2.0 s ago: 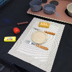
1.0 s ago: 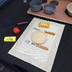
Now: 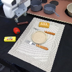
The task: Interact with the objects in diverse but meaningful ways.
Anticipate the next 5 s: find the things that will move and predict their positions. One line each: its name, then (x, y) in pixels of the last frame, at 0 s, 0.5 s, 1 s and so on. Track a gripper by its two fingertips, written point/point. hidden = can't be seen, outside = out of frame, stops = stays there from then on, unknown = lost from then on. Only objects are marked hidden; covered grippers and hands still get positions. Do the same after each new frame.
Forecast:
red toy tomato: (17, 31) (17, 31) (17, 31) (17, 31) (17, 31) (17, 31) (18, 31) (20, 29) (25, 25) (31, 23) (36, 28)
gripper: (17, 20)/(24, 14) (15, 26)/(22, 20) (12, 31)/(20, 25) (13, 31)/(21, 26) (13, 33)/(21, 28) (13, 33)/(20, 28) (15, 34)/(20, 29) (18, 32)/(22, 29) (23, 25)/(29, 22) (28, 24)/(34, 22) (33, 29)/(39, 27)

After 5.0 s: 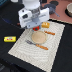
red toy tomato: (36, 28) (38, 31) (37, 33) (37, 34) (37, 34) (37, 36) (37, 36) (37, 35) (38, 34) (38, 34) (37, 35)
gripper: (33, 29)/(39, 27) (36, 32)/(42, 31) (34, 33)/(42, 32) (36, 31)/(46, 31) (38, 22)/(49, 22) (41, 18)/(52, 16) (42, 20)/(49, 14) (43, 21)/(48, 15) (43, 23)/(46, 17) (44, 24)/(46, 19) (44, 26)/(46, 20)

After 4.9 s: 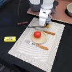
golden toy bread loaf: (44, 25) (46, 24) (47, 24) (49, 22) (49, 22) (43, 30) (37, 37) (32, 43) (28, 48) (27, 52) (27, 52)
gripper: (44, 26)/(46, 20) (44, 26)/(46, 20) (45, 25)/(46, 22) (49, 22)/(51, 18) (48, 21)/(51, 17) (41, 28)/(45, 23) (32, 37)/(37, 32) (26, 45)/(32, 40) (24, 50)/(30, 45) (24, 53)/(29, 48) (24, 55)/(33, 47)

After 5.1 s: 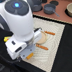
gripper: (24, 54)/(33, 47) (20, 50)/(31, 42) (18, 41)/(28, 34) (15, 36)/(24, 28) (13, 32)/(19, 24) (13, 30)/(17, 22) (18, 27)/(19, 20) (21, 24)/(21, 17) (23, 24)/(22, 18) (24, 25)/(22, 19) (25, 25)/(23, 20)

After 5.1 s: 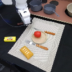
brown toy sausage: (23, 23) (23, 23) (26, 22) (31, 22) (36, 21) (40, 21) (42, 22) (43, 22) (44, 23) stops
gripper: (25, 24)/(23, 20) (25, 23)/(24, 22) (29, 21)/(28, 20) (35, 18)/(34, 17) (40, 19)/(39, 18) (43, 19)/(42, 18) (45, 20)/(45, 19) (47, 22)/(46, 21) (48, 25)/(47, 20) (52, 22)/(49, 16) (51, 24)/(48, 18)

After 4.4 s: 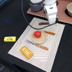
red toy tomato: (38, 34) (38, 34) (38, 34) (38, 34) (38, 34) (38, 34) (38, 34) (37, 34) (37, 35) (38, 34) (39, 30)
gripper: (51, 23)/(49, 17) (51, 23)/(49, 17) (47, 29)/(46, 22) (44, 30)/(45, 22) (41, 32)/(44, 24) (39, 34)/(42, 27) (39, 35)/(41, 27) (38, 36)/(41, 28) (38, 36)/(41, 29) (39, 35)/(40, 30) (40, 31)/(42, 26)

